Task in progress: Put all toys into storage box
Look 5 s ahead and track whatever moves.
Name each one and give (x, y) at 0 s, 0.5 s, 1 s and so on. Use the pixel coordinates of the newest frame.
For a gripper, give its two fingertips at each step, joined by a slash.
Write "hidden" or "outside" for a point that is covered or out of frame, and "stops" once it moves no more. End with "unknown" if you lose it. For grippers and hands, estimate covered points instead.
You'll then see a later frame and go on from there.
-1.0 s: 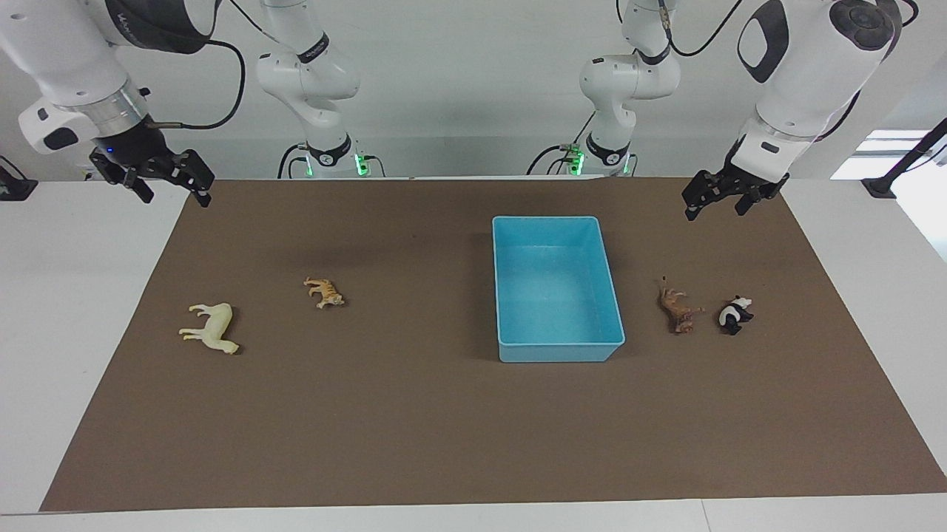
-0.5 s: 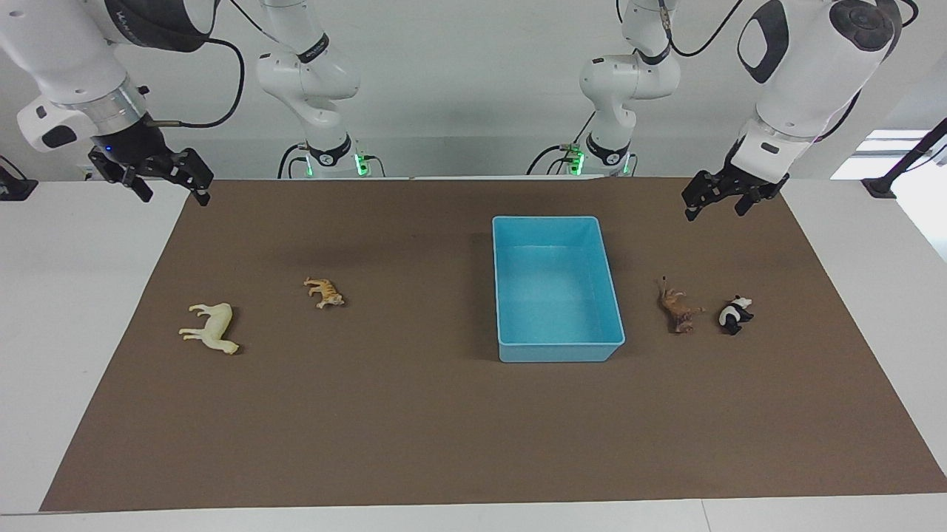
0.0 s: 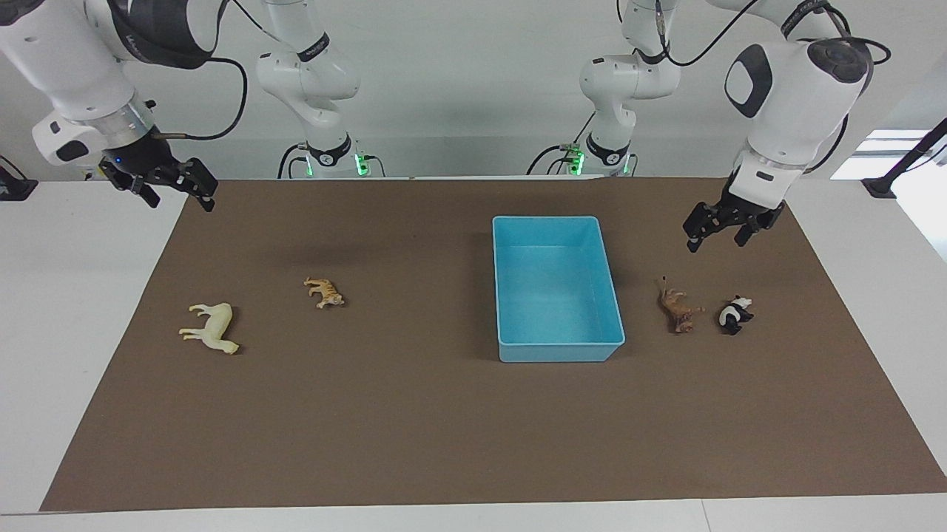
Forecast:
cream toy horse: (213, 327) (213, 327) (213, 327) (213, 327) (212, 332) (213, 336) (270, 313) (413, 269) (515, 256) (524, 281) (527, 291)
brown toy lion: (678, 309) (678, 309) (678, 309) (681, 312) (663, 296) (564, 293) (545, 293) (545, 293) (546, 293) stops
robot's left gripper: (695, 248)/(738, 242) (678, 309)/(714, 301) (666, 326)/(700, 318) (682, 324)/(697, 321) (660, 306)/(675, 300) (565, 285)/(589, 275) (698, 289)/(736, 277) (752, 302)/(794, 298) (734, 302)/(777, 307) (717, 306)/(758, 314) (728, 307)/(742, 310)
robot's right gripper: (157, 205)/(208, 209) (158, 259)/(202, 262) (167, 306)/(213, 302) (175, 320)/(221, 315) (190, 328)/(228, 323) (202, 335)/(222, 332) (236, 313)/(256, 310) (412, 264)/(434, 263) (533, 256)/(550, 254) (516, 259)/(555, 257) (396, 287)/(445, 288)

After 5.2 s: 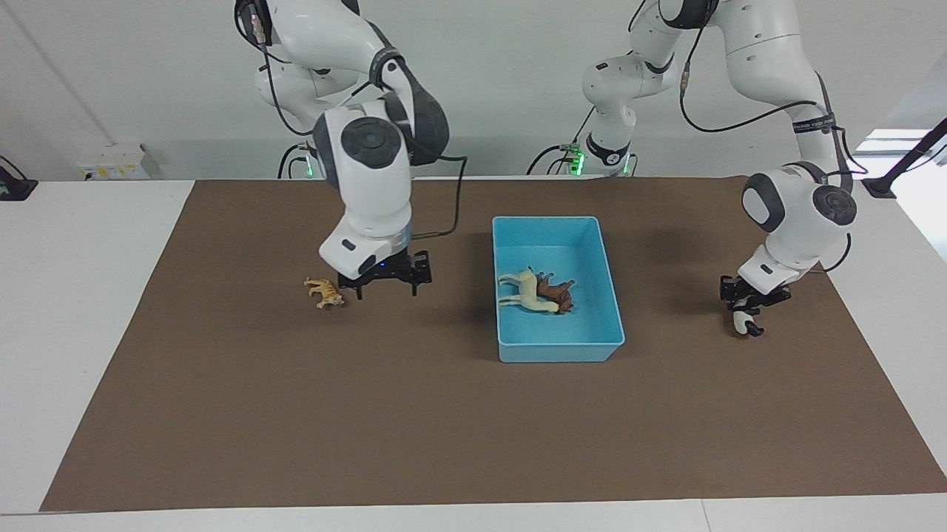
orange toy tiger: (326, 293) (326, 293) (326, 293) (326, 293) (326, 294) (387, 276) (487, 246) (525, 270) (539, 280) stops
toy panda: (746, 318) (646, 300) (587, 296) (572, 313) (568, 322) stops
robot's left gripper: (729, 307)/(742, 308) (620, 287)/(634, 284) (558, 293)/(570, 289) (552, 281)/(585, 268) (670, 257)/(709, 244) (696, 242)/(737, 232) (697, 224)/(740, 216) stops
robot's right gripper: (347, 302)/(396, 296) (317, 314)/(358, 297) (293, 312)/(331, 294) (307, 306)/(340, 284) (319, 301)/(333, 292) (356, 294)/(368, 287) (477, 247)/(491, 241) (527, 265)/(546, 259) (484, 270)/(529, 262) (302, 311)/(358, 306) (191, 255)/(246, 250)

